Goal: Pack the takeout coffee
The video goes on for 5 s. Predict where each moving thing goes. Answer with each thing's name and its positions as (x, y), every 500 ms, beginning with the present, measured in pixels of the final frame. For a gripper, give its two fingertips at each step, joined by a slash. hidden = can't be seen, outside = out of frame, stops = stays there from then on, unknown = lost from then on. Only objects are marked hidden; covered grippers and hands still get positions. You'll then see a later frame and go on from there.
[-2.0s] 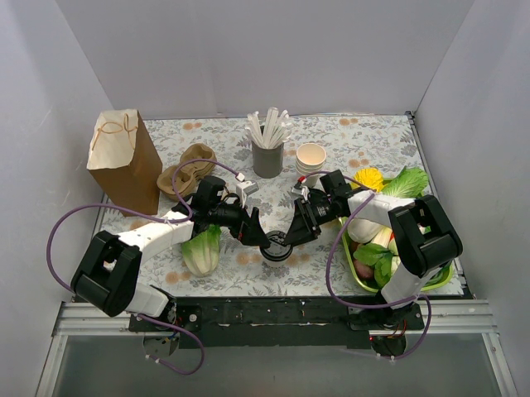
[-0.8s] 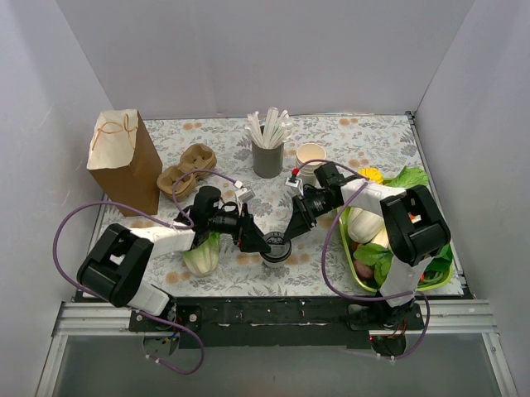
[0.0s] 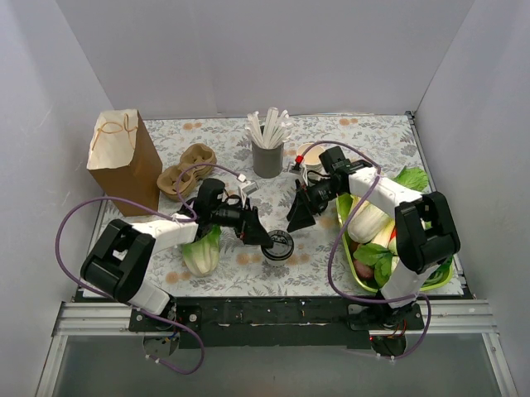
robot's left gripper: (266, 232)/(274, 242) (270, 222)/(277, 232) (266, 232)/(275, 240) (265, 234)/(274, 242) (265, 234)/(274, 242) (265, 235)/(274, 243) (267, 233)/(275, 241) (263, 222)/(273, 226) (259, 237)/(269, 239) (261, 242)/(269, 243) (263, 243)/(268, 246)
robot's right gripper: (286, 229)/(287, 219) (283, 235)/(283, 212) (280, 249)/(276, 223) (278, 256)/(273, 229) (277, 255)/(273, 228) (274, 260)/(270, 232) (275, 259)/(271, 231) (275, 256)/(273, 228) (279, 250)/(280, 223) (279, 255)/(277, 227) (279, 256)/(276, 229)

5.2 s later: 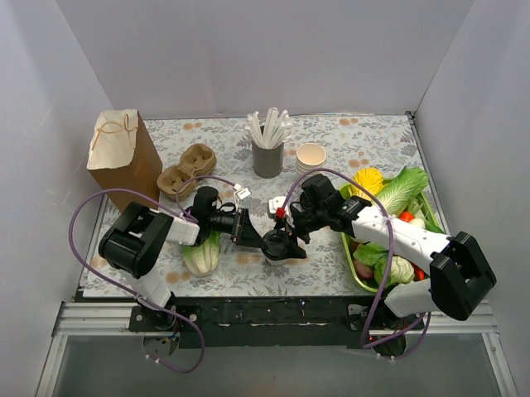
white coffee cup with black lid: (277, 247) (276, 246) (279, 240) (277, 226) (261, 199) (254, 187) (254, 182) stops
robot's left gripper: (264, 244)/(267, 246) (266, 242)/(268, 243) (266, 216)/(272, 220) (239, 183)/(253, 188) (226, 170)/(244, 176) (219, 169)/(238, 175) (213, 163)/(234, 171) (209, 161)/(231, 171) (210, 164)/(232, 173) (193, 160)/(215, 174) (172, 156)/(186, 161)
robot's right gripper: (278, 257)/(275, 230) (280, 253)/(276, 227) (282, 248)/(279, 223) (279, 232)/(279, 209) (261, 204)/(264, 183) (251, 188)/(256, 169) (253, 182)/(260, 165) (253, 181)/(260, 164) (253, 178)/(262, 159) (266, 186)/(272, 164) (289, 210)/(297, 185)

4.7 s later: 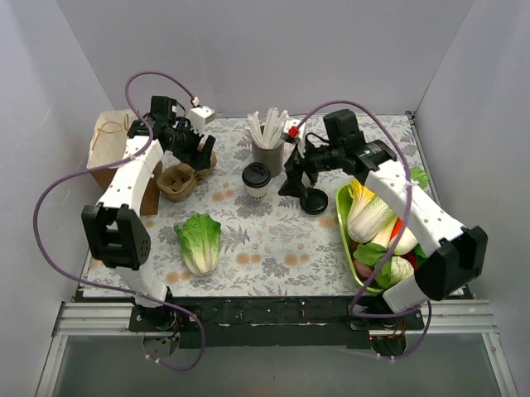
robot's left gripper: (192, 155)/(209, 166) (173, 158)/(185, 165) (175, 163)/(187, 169) (177, 159)/(189, 165) (181, 160)/(192, 166) (183, 159)/(193, 164) (184, 159)/(194, 165) (186, 159)/(193, 165) (187, 161)/(195, 168) stops
robot's right gripper: (278, 192)/(285, 167) (292, 214)/(300, 190) (292, 213)/(301, 189) (293, 216)/(302, 193) stops

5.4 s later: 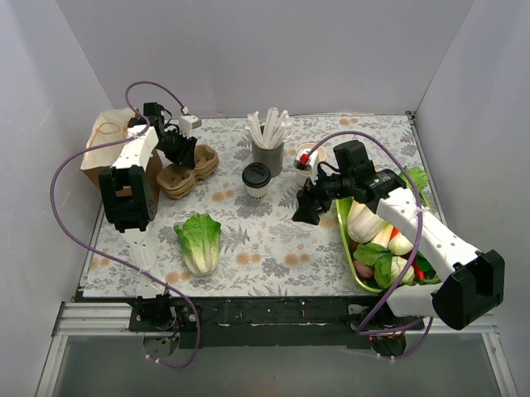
brown pulp two-cup carrier: (188, 170) (184, 163) (186, 148) (206, 171) (196, 201) (165, 215) (189, 226) (241, 250) (253, 264) (255, 269) (256, 270)
robot's left gripper: (189, 163)/(195, 167) (185, 156)/(192, 159) (183, 137)/(190, 141) (213, 158)/(220, 163) (217, 194)/(224, 199) (157, 211)/(168, 214) (196, 204)/(204, 209) (248, 254)/(250, 263) (260, 257)/(260, 267) (264, 250)/(265, 267) (225, 106)/(249, 125)
robot's right gripper: (292, 217)/(301, 195) (292, 218)/(301, 196) (292, 218)/(301, 196) (292, 213)/(302, 192) (294, 205)/(306, 185) (293, 203)/(305, 184) (295, 196)/(308, 178) (315, 172)/(334, 157) stops

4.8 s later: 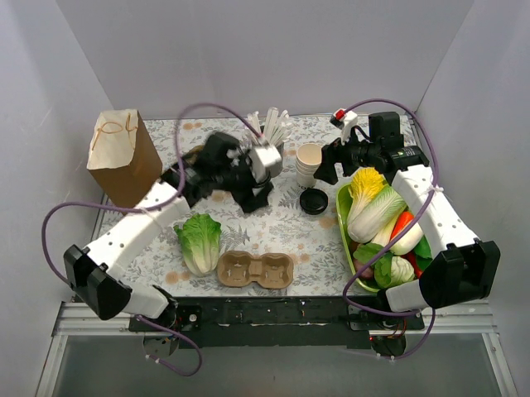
brown paper bag with handles: (126, 162) (126, 162) (126, 162) (126, 162) (124, 162) (129, 142) (148, 91) (205, 103) (259, 127) (281, 194) (270, 202)
robot's left gripper: (257, 185)/(268, 205) (122, 67)/(157, 73) (54, 126)/(85, 120) (79, 151)/(100, 147) (90, 155)/(94, 155) (92, 132)/(94, 132) (115, 87)/(117, 88) (192, 90)/(194, 91) (222, 105)/(223, 107) (254, 165)/(255, 167) (248, 173)/(249, 174)
robot's right gripper: (314, 174)/(332, 160) (311, 172)/(327, 159) (310, 174)/(325, 161) (310, 179)/(325, 167) (311, 179)/(325, 166) (311, 180)/(326, 167) (312, 176)/(326, 162) (319, 163)/(336, 150) (327, 157)/(345, 145) (332, 154)/(351, 142) (334, 164)/(353, 152)

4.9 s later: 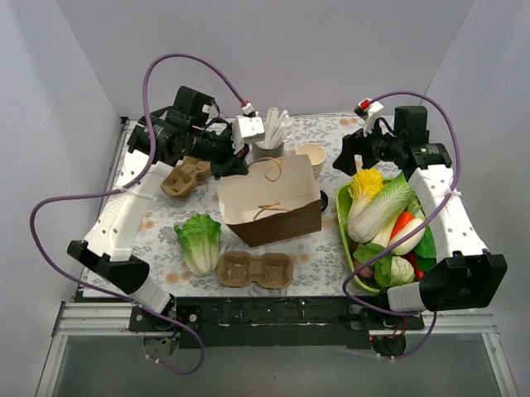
brown paper bag with handles: (271, 200) (265, 211) stops
robot's left gripper: (249, 171)/(249, 173) (246, 181)/(246, 182) (248, 184)/(248, 186) (251, 136)/(261, 165) (232, 207)/(231, 239) (246, 265)/(240, 288) (255, 262)/(253, 280) (252, 261)/(252, 277) (253, 262)/(253, 277) (255, 264)/(255, 275) (253, 268)/(253, 279)
robot's right gripper: (334, 164)/(353, 151) (333, 165)/(351, 152) (331, 165)/(349, 152) (332, 166)/(350, 153) (331, 169)/(348, 157) (330, 169)/(348, 157) (332, 177)/(350, 165) stops

